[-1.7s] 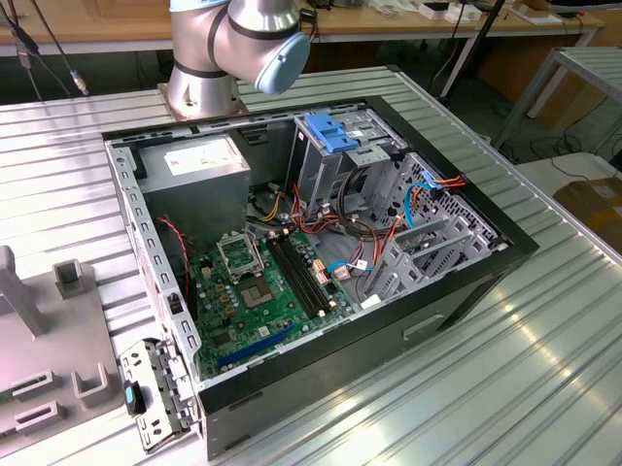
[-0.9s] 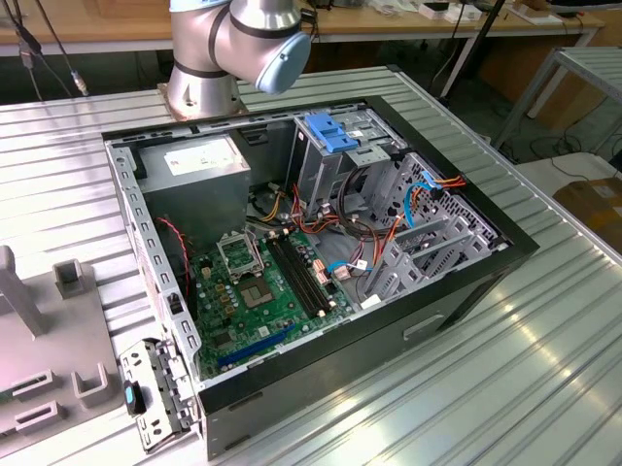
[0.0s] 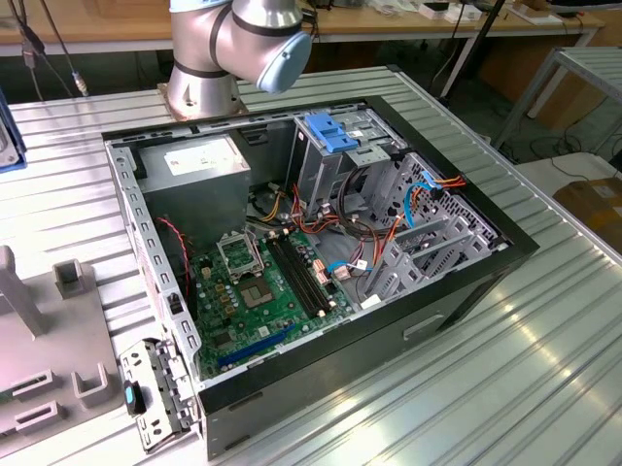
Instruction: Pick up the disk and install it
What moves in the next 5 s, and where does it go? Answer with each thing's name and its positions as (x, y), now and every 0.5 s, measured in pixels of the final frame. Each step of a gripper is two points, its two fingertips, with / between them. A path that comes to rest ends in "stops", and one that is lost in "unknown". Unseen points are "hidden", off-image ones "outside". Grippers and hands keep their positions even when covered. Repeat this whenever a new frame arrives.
hard disk in blue caddy: (6, 134) (13, 120) (20, 107) (28, 93) (35, 80) (42, 79) (49, 78) (56, 77) (66, 75) (77, 74) (89, 72)
gripper: outside outside outside outside outside outside outside outside (19, 30)/(21, 48) (34, 30)/(37, 48) (56, 29)/(61, 47)

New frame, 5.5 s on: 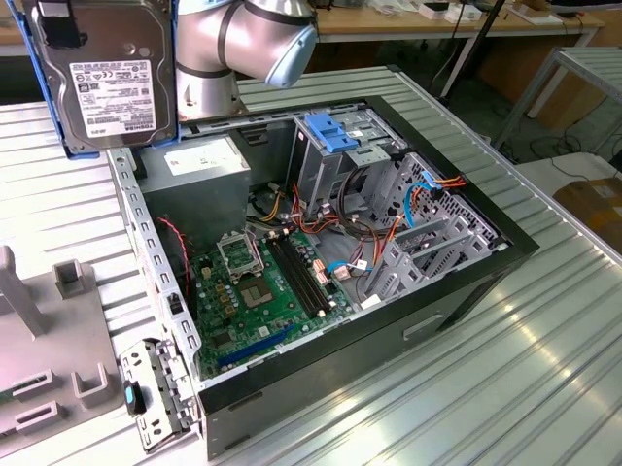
hard disk in blue caddy: (105, 71) (120, 70) (134, 69) (147, 68) (160, 67) (180, 67) (209, 66) (238, 65) (256, 64) stops
gripper: (69, 29)/(75, 46) (85, 29)/(91, 46) (109, 28)/(116, 45) (121, 28)/(129, 45) (130, 29)/(138, 45) (151, 29)/(159, 44) (176, 28)/(185, 43) (214, 28)/(223, 42) (233, 27)/(243, 41) stops

